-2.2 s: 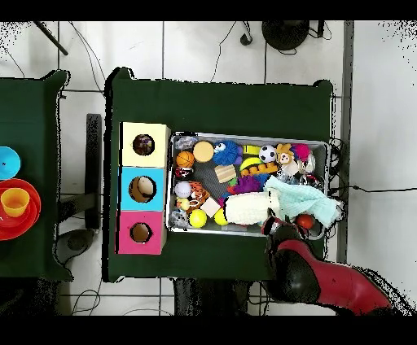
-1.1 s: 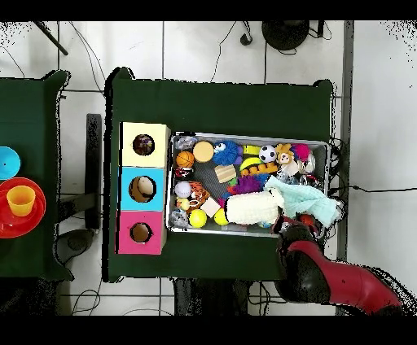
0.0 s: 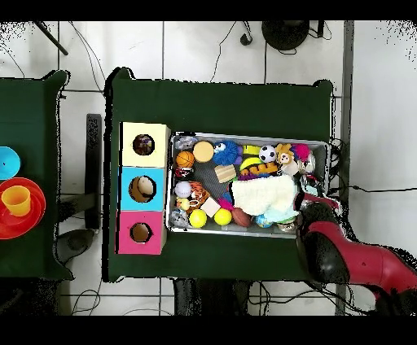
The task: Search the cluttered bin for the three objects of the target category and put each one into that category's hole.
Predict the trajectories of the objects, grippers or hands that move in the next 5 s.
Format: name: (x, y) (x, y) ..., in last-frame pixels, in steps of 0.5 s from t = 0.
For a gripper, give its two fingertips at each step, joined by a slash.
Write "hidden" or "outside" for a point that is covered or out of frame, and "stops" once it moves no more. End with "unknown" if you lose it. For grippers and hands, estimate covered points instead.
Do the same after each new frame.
cream cloth: (265, 195) (257, 191) (257, 191) (257, 191) (256, 191) (255, 190) (256, 189) (257, 189) (257, 189) (256, 190) (254, 191)
small plush lion: (284, 155) (284, 155) (284, 155) (284, 155) (284, 155) (285, 154) (289, 154) (294, 155) (293, 154) (291, 155) (288, 155)
gripper: (307, 181)/(320, 184) (314, 172)/(328, 175) (312, 171)/(326, 174) (300, 171)/(313, 173) (290, 169)/(303, 171) (284, 165)/(296, 166) (288, 160)/(300, 162) (291, 154)/(302, 156) (289, 154)/(299, 157) (283, 157)/(292, 161) (281, 157)/(290, 162)

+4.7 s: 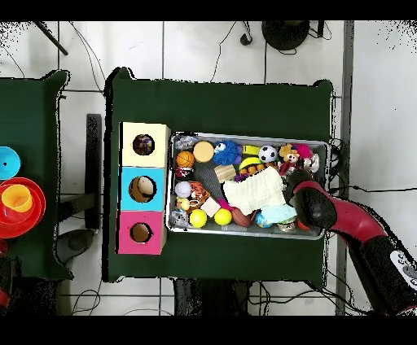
cream cloth: (255, 191) (253, 191) (253, 192) (252, 194) (251, 195) (251, 195) (250, 196) (244, 198) (237, 195) (228, 192) (223, 190)
mint green cloth: (298, 206) (296, 207) (296, 208) (295, 209) (295, 210) (295, 211) (295, 211) (293, 212) (288, 213) (282, 212) (278, 211)
striped wooden block: (225, 173) (225, 173) (224, 173) (222, 173) (222, 173) (222, 173) (221, 173) (216, 172) (209, 172) (205, 172) (204, 172)
orange ridged wooden toy: (256, 170) (254, 170) (253, 170) (251, 171) (250, 171) (250, 171) (249, 171) (245, 172) (238, 172) (234, 172) (231, 172)
small plush lion: (289, 155) (288, 155) (288, 156) (287, 157) (287, 158) (288, 158) (289, 159) (287, 163) stops
gripper: (283, 157)/(292, 161) (281, 157)/(289, 162) (280, 159)/(288, 164) (278, 163)/(284, 169) (278, 164)/(284, 172) (279, 165)/(284, 173) (279, 166)/(284, 175) (275, 171)/(279, 180) (268, 175)/(272, 184) (264, 177)/(268, 185) (261, 176)/(264, 185)

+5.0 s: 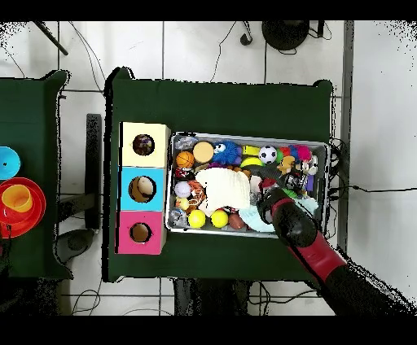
cream cloth: (223, 190) (220, 189) (216, 187) (210, 192) (210, 200) (214, 203) stops
orange ridged wooden toy: (231, 172) hidden hidden hidden (212, 170) stops
gripper: (260, 176)/(264, 185) (252, 173)/(255, 182) (249, 172)/(252, 182) (219, 182)/(225, 192) (228, 215)/(235, 224) (247, 221)/(255, 230) (265, 221)/(273, 229) (271, 222)/(280, 230) (277, 224)/(283, 229) (283, 228)/(283, 228) (281, 228)/(283, 229)

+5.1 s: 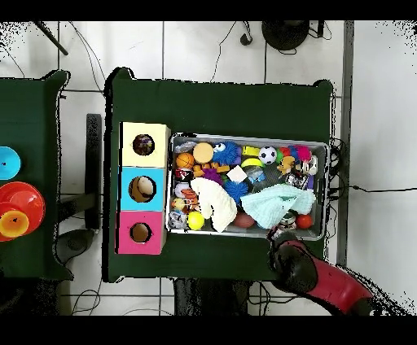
mint green cloth: (277, 204) (277, 203) (277, 202) (277, 200) (280, 196) (281, 191) (280, 189) (279, 189) (278, 188) (276, 188) (273, 187)
gripper: (281, 227)/(284, 229) (284, 218)/(294, 223) (284, 211)/(295, 217) (283, 204)/(294, 208) (287, 190)/(298, 194) (288, 182)/(300, 185) (285, 181)/(296, 184) (282, 183)/(293, 186) (286, 186)/(286, 186) (285, 186)/(285, 186) (276, 182)/(276, 182)

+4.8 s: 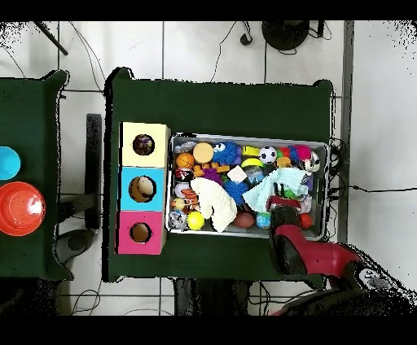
gripper: (281, 183)/(281, 183) (269, 179)/(269, 179) (260, 171)/(260, 171) (249, 168)/(256, 168) (241, 174)/(252, 174) (248, 185)/(259, 186) (269, 191)/(281, 193) (281, 198)/(293, 200) (289, 206)/(300, 209) (293, 210)/(303, 214) (293, 205)/(301, 210)

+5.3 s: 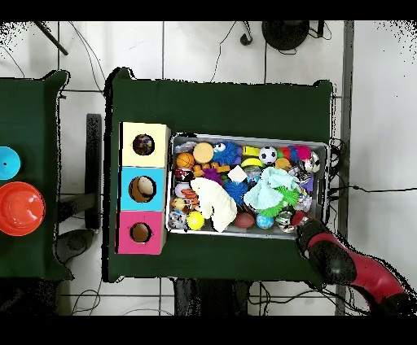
gripper: (293, 205)/(301, 210) (296, 203)/(305, 208) (304, 205)/(312, 210) (304, 202)/(312, 208) (302, 197)/(310, 203) (302, 191)/(310, 197) (305, 188)/(307, 190) (306, 188)/(306, 188) (306, 187)/(306, 187) (302, 185)/(302, 185) (299, 177)/(299, 177)

